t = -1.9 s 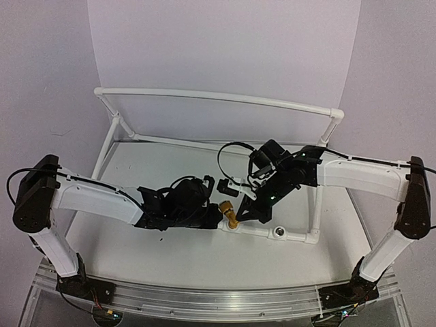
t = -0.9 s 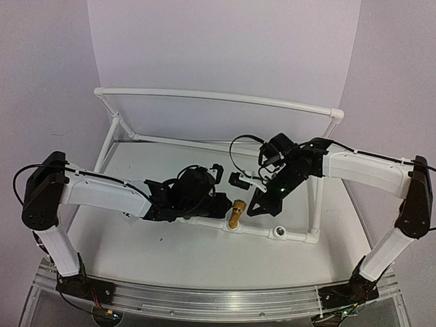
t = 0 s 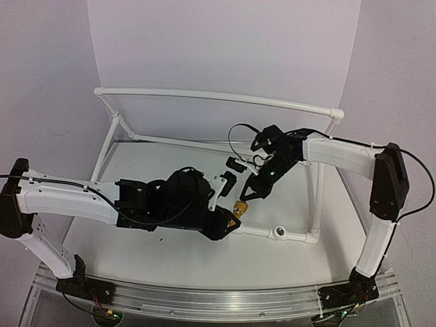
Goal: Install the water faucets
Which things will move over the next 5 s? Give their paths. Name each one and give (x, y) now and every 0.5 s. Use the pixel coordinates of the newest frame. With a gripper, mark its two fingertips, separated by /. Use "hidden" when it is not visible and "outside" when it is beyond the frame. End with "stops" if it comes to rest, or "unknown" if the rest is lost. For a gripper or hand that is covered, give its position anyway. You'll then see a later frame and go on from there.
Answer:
orange faucet: (238, 213) (236, 212) (235, 212) (235, 212) (236, 212) (237, 212) (240, 215) (241, 221) (238, 224) stops
left gripper: (240, 222)/(239, 225) (239, 221)/(237, 225) (234, 217)/(233, 221) (239, 223)/(238, 226) (239, 225)/(238, 228) (236, 224)/(234, 228) (231, 224)/(229, 227) (227, 221)/(226, 224) (227, 210)/(226, 214) (225, 203)/(224, 206) (236, 226)/(235, 230)
right gripper: (240, 198)/(243, 201) (236, 197)/(238, 200) (239, 203)/(241, 205) (243, 192)/(246, 194) (231, 193)/(234, 196) (228, 197)/(231, 200) (233, 204)/(236, 206) (243, 214)/(245, 216) (246, 226)/(249, 229) (241, 227)/(243, 230) (237, 190)/(240, 193)

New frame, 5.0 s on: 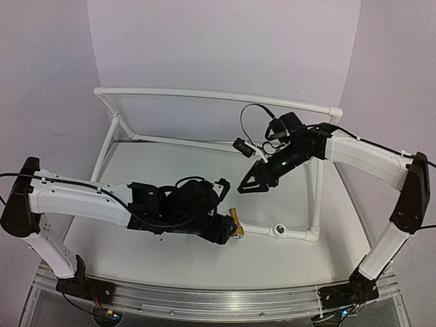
orange faucet: (236, 224) hidden hidden hidden (234, 223) (234, 223) (234, 222) (233, 221) (232, 219) (231, 216) (231, 214)
left gripper: (236, 226)/(235, 230) (243, 233)/(241, 236) (238, 232)/(237, 235) (234, 231)/(233, 234) (231, 231)/(230, 234) (230, 234)/(228, 238) (228, 238)/(227, 241) (230, 237)/(229, 240) (227, 230)/(226, 234) (223, 224)/(222, 227) (222, 217)/(221, 220)
right gripper: (237, 190)/(240, 193) (226, 200)/(229, 203) (226, 199)/(229, 202) (227, 199)/(229, 201) (226, 197)/(229, 200) (227, 202)/(229, 205) (227, 206)/(230, 209) (229, 207)/(231, 210) (232, 207)/(235, 210) (235, 208)/(238, 211) (237, 213)/(240, 215)

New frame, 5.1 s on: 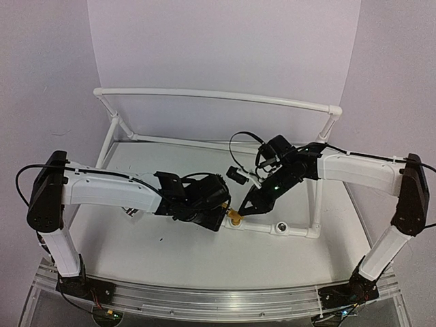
orange faucet: (231, 213) (236, 209) (236, 210) (238, 210) (241, 213) (243, 217) (241, 219) (242, 217) (242, 220) (241, 222) (240, 223)
left gripper: (222, 216)/(221, 219) (230, 199)/(229, 202) (243, 196)/(242, 200) (256, 196)/(255, 199) (265, 199)/(265, 203) (271, 208)/(269, 212) (266, 215)/(264, 219) (248, 218)/(246, 221) (239, 219)/(237, 222) (230, 220)/(229, 223) (226, 209)/(225, 212)
right gripper: (238, 213)/(240, 216) (245, 223)/(247, 226) (257, 199)/(259, 201) (262, 184)/(264, 188) (265, 179)/(268, 182) (268, 173)/(270, 176) (268, 176)/(271, 180) (257, 196)/(259, 199) (252, 205)/(254, 208) (246, 214)/(249, 217) (250, 209)/(252, 212)

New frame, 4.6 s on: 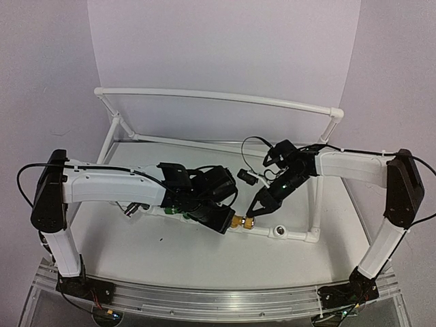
left gripper: (230, 220)/(228, 223) (225, 207)/(224, 210) (221, 194)/(221, 197) (214, 184)/(214, 187) (208, 180)/(208, 183) (208, 178)/(208, 181) (208, 177)/(208, 181) stops
right gripper: (246, 215)/(249, 217) (251, 209)/(253, 211) (255, 203)/(257, 205) (253, 210)/(255, 212) (248, 226)/(251, 228) (246, 234)/(249, 236) (240, 238)/(243, 240) (230, 238)/(233, 238) (237, 248)/(240, 248) (231, 244)/(234, 243) (219, 237)/(223, 236)

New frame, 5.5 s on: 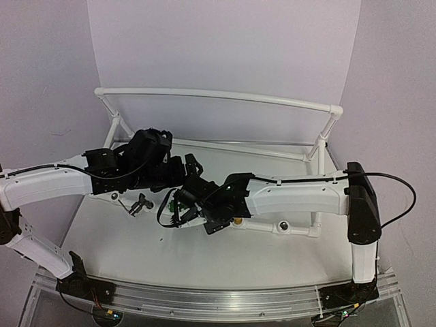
orange faucet: (236, 220) (237, 219) (236, 218) (236, 216) (235, 215) (235, 215) (235, 213) (237, 210) (239, 208) (244, 209) (246, 214)
left gripper: (202, 168)/(202, 171) (201, 170)/(201, 174) (197, 171)/(197, 175) (193, 170)/(193, 174) (191, 169)/(191, 172) (190, 167)/(190, 171) (188, 165)/(189, 168) (188, 163)/(188, 166) (189, 162)/(190, 165) (193, 172)/(194, 175) (189, 177)/(189, 180)
right gripper: (217, 226)/(221, 225) (223, 230)/(227, 230) (229, 227)/(232, 227) (230, 225)/(233, 224) (227, 224)/(231, 223) (225, 224)/(228, 223) (223, 218)/(226, 218) (223, 214)/(226, 213) (224, 209)/(228, 208) (239, 200)/(242, 199) (247, 206)/(251, 205)

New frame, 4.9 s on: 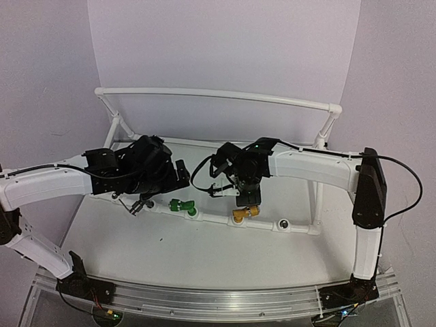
orange faucet: (246, 213) (246, 217) (245, 218) (245, 220) (243, 221) (240, 223) (239, 223) (238, 223) (238, 223) hidden hidden
left gripper: (189, 176)/(189, 180) (183, 178)/(184, 182) (183, 178)/(183, 181) (183, 178)/(183, 182) (182, 178)/(183, 182) (182, 178)/(183, 182) (180, 180)/(180, 184) stops
right gripper: (247, 205)/(250, 204) (252, 212)/(255, 212) (253, 215)/(257, 215) (256, 218)/(260, 218) (261, 223)/(264, 224) (254, 235)/(257, 235) (253, 241)/(256, 241) (257, 241)/(260, 241) (259, 244)/(263, 244) (255, 246)/(259, 246) (251, 250)/(255, 250)

